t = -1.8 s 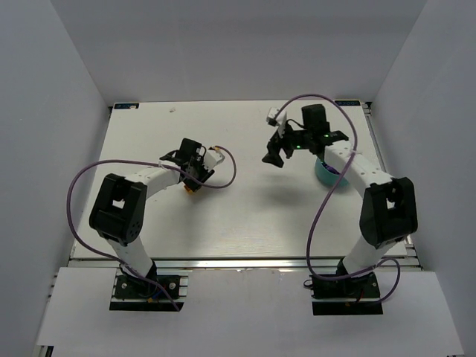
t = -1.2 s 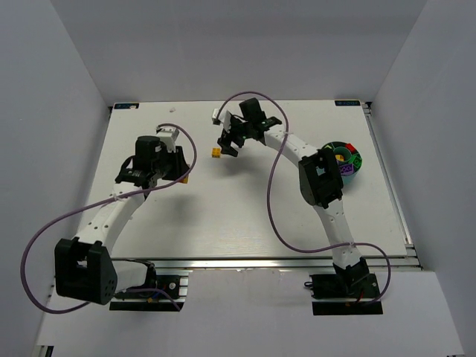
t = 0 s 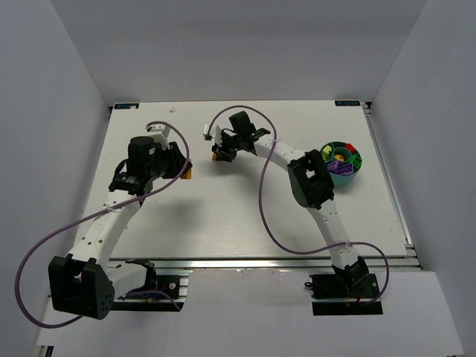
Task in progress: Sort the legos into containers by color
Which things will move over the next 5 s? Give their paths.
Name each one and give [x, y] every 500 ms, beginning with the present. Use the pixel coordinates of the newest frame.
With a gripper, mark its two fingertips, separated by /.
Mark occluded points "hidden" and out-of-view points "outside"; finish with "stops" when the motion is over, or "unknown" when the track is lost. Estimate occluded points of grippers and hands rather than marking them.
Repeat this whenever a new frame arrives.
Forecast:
small yellow lego brick: [216, 156] [295, 131] [335, 146] [340, 154] [340, 156] hidden hidden [341, 156] stops
long yellow lego brick: [187, 169] [205, 154] [227, 143] [251, 137] [268, 134] [277, 131] [280, 129] [280, 130] [282, 130] stops
robot's left gripper: [183, 164]/[191, 164] [199, 146]/[205, 145] [229, 138]/[234, 138] [251, 133]/[255, 133] [270, 128]/[274, 128] [277, 127]/[280, 127] [281, 123]/[282, 122] [280, 127]/[282, 127] [282, 127]/[284, 127] [285, 125]/[286, 126] [286, 125]/[287, 126]
robot's right gripper: [217, 158]/[218, 151] [300, 112]/[304, 104] [340, 152]/[345, 147] [340, 157]/[345, 152] [341, 155]/[350, 148] [329, 152]/[343, 137] [287, 156]/[299, 141] [279, 136]/[288, 130] [296, 129]/[304, 123] [285, 139]/[290, 132] [283, 135]/[285, 132]

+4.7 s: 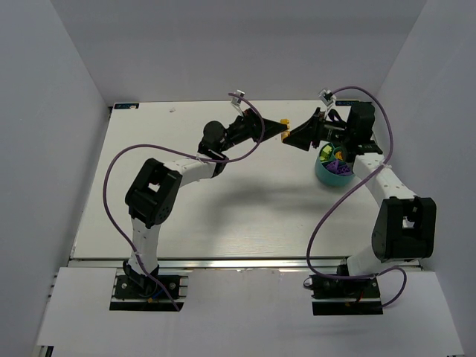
long yellow lego brick: [285, 129] [285, 129] [284, 129] [290, 127] [301, 118] [317, 124] [344, 142] [347, 151] stops
robot's left gripper: [286, 125]/[287, 126] [286, 124]/[287, 125] [284, 125]/[285, 126] [283, 129]/[283, 130] [275, 135]/[275, 135] [260, 134]/[265, 134] [220, 129]/[233, 130] [218, 138]/[230, 138] [216, 137]/[228, 137] stops
robot's right gripper: [283, 139]/[287, 133] [283, 135]/[284, 132] [283, 134]/[285, 131] [290, 132]/[291, 130] [308, 115]/[311, 112] [333, 103]/[340, 97] [348, 142]/[353, 136] [347, 150]/[351, 143] stops

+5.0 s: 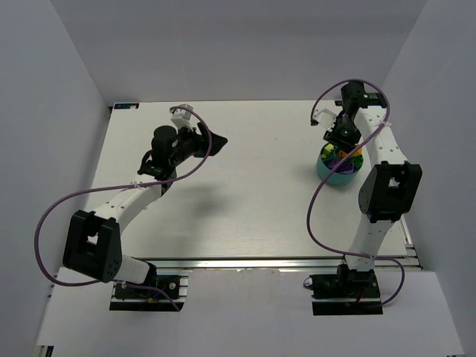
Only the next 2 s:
robot's left gripper: [213, 139]/[226, 139] [213, 140]/[226, 140] [204, 134]/[221, 133] [192, 133]/[210, 130] [185, 140]/[203, 135]
robot's right gripper: [347, 152]/[351, 143] [340, 145]/[347, 132] [295, 139]/[308, 126] [290, 131]/[305, 121] [298, 131]/[316, 122]

